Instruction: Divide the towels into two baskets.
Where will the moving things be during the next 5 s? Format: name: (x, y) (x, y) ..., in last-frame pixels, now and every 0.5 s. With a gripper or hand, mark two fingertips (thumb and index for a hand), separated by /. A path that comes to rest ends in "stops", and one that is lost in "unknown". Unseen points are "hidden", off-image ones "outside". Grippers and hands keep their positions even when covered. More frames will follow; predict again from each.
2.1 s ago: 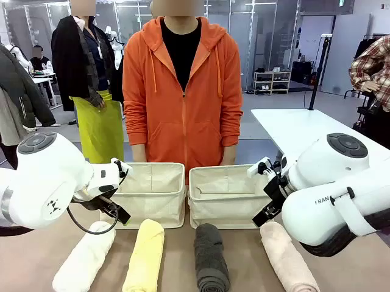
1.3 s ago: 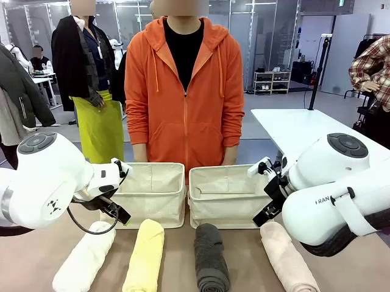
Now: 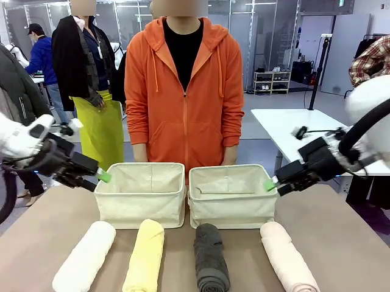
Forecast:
hand on the left: (147, 169)/(144, 177) (147, 169)/(144, 177) (148, 168)/(145, 177) (156, 166)/(153, 174) (170, 159)/(166, 169) (162, 157)/(157, 167) (154, 155)/(148, 166) (146, 153)/(140, 165) (141, 154)/(136, 167) (141, 156)/(137, 170) (141, 156)/(137, 171)
hand on the right: (221, 169)/(225, 178) (221, 169)/(225, 178) (222, 169)/(225, 178) (227, 169)/(230, 178) (236, 168)/(240, 177) (237, 169)/(240, 178) (238, 170)/(241, 178) (236, 170)/(239, 179) (224, 170)/(227, 178) stops
robot's left gripper: (113, 184)/(98, 190) (62, 153)/(59, 172) outside outside outside outside outside outside (30, 160)/(12, 174) (67, 189)/(47, 194) (81, 217)/(59, 216)
robot's right gripper: (276, 195)/(262, 191) (324, 180)/(320, 159) outside outside stops

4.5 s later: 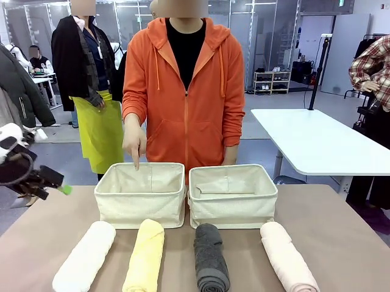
white rolled towel: (85, 257) (85, 257) (85, 257) (85, 257) (85, 257) (86, 257) (82, 242) (79, 233) (83, 221) (95, 198) (124, 171)
robot's left gripper: (67, 189)/(47, 194) (81, 217)/(59, 216) (91, 239)/(68, 238) (94, 257)/(71, 255) (95, 265)/(74, 262) (94, 266)/(83, 265) (92, 256)/(83, 254) (85, 233)/(77, 230) (87, 240)/(78, 238) (97, 205)/(93, 198) (122, 176)/(124, 167)

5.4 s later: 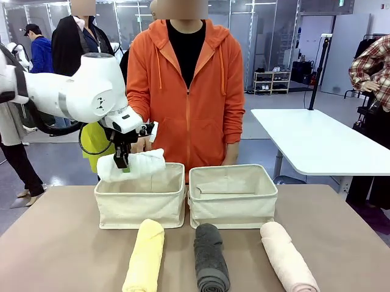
white rolled towel: (131, 165) (135, 176) (140, 186) (143, 192) stops
hand on the left: (146, 153)/(140, 168) (145, 159)/(140, 171) (144, 164)/(140, 174) (143, 168)/(140, 176) (142, 168)/(139, 176) (143, 168)/(140, 176) (146, 167)/(142, 176) (147, 167)/(143, 175) (147, 167)/(144, 175) (152, 165)/(149, 175) (164, 166)/(160, 175)
hand on the right: (221, 167)/(225, 176) (219, 167)/(223, 176) (217, 167)/(221, 175) (215, 167)/(219, 175) (213, 167)/(217, 176) (214, 168)/(218, 176) (216, 168)/(219, 176) (217, 168)/(220, 176) (217, 168)/(221, 176) (220, 167)/(224, 175) (228, 155)/(235, 169)
robot's left gripper: (127, 171)/(129, 163) (139, 180)/(142, 172) (142, 182)/(146, 172) (141, 180)/(146, 167) (142, 181)/(147, 168) (142, 181)/(147, 168) (131, 164)/(132, 154) (69, 154)/(71, 156) outside outside outside

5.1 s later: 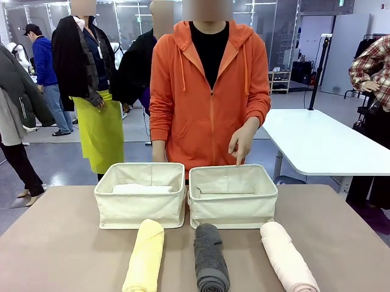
pale pink rolled towel: (289, 260) (289, 260) (289, 260) (289, 260) (289, 260) (289, 260) (289, 261) (290, 262) (290, 256) (288, 241) (287, 227)
hand on the left: (167, 166)/(163, 175) (166, 166)/(162, 175) (162, 166)/(158, 175) (150, 165)/(146, 174) (147, 165)/(143, 174) (147, 165)/(143, 174) (148, 165)/(143, 174) stops
hand on the right: (230, 152)/(238, 167) (229, 151)/(237, 168) (227, 151)/(236, 169) (222, 152)/(232, 170) stops
robot's right gripper: outside outside outside (348, 205)/(324, 191) (321, 223)/(295, 217) (303, 230)/(276, 227) (291, 236)/(265, 237) (286, 248)/(263, 250) (283, 248)/(266, 250) (279, 234)/(262, 238) (272, 212)/(260, 218)

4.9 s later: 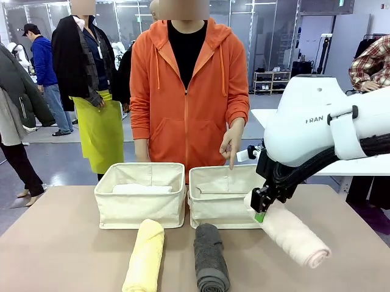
pale pink rolled towel: (287, 229) (288, 216) (289, 217) (272, 184) (245, 155) (236, 163) (231, 175) (228, 186) (225, 196) stops
hand on the right: (221, 152)/(231, 170) (221, 151)/(231, 169) (220, 151)/(231, 169) (220, 150)/(231, 168) (220, 150)/(230, 168) (220, 151)/(231, 168) (221, 152)/(231, 168) (223, 158)/(230, 171) (225, 166)/(229, 175) stops
robot's right gripper: (273, 214)/(259, 220) (271, 204)/(262, 209) (272, 204)/(262, 210) (267, 189)/(259, 197) (231, 152)/(231, 162) (218, 163)/(220, 172) (217, 172)/(219, 183) (217, 167)/(220, 182) (217, 164)/(220, 181) stops

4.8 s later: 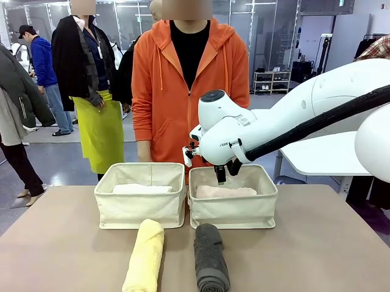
hand on the left: (153, 166)/(149, 175) (152, 166)/(149, 175) (152, 166)/(148, 175) (152, 166)/(148, 175) (157, 164)/(152, 172) (156, 150)/(152, 158) (153, 151)/(147, 164) (151, 157)/(144, 173) (148, 155)/(142, 171) (143, 157)/(138, 172) (139, 159)/(135, 175)
hand on the right: (225, 168)/(229, 176) (224, 168)/(229, 176) (224, 167)/(227, 176) (223, 167)/(227, 176) (230, 167)/(234, 176) (242, 167)/(245, 176) (248, 166)/(251, 175) (248, 165)/(251, 174) (245, 167)/(249, 175) (234, 167)/(238, 176) (221, 167)/(225, 176)
robot's left gripper: outside outside outside outside outside outside outside outside (45, 209)/(41, 226) (95, 210)/(82, 225) (130, 223)/(112, 234)
robot's right gripper: (217, 164)/(220, 182) (221, 155)/(223, 172) (248, 156)/(244, 169) (295, 169)/(294, 170) (366, 187)/(367, 175) outside outside stops

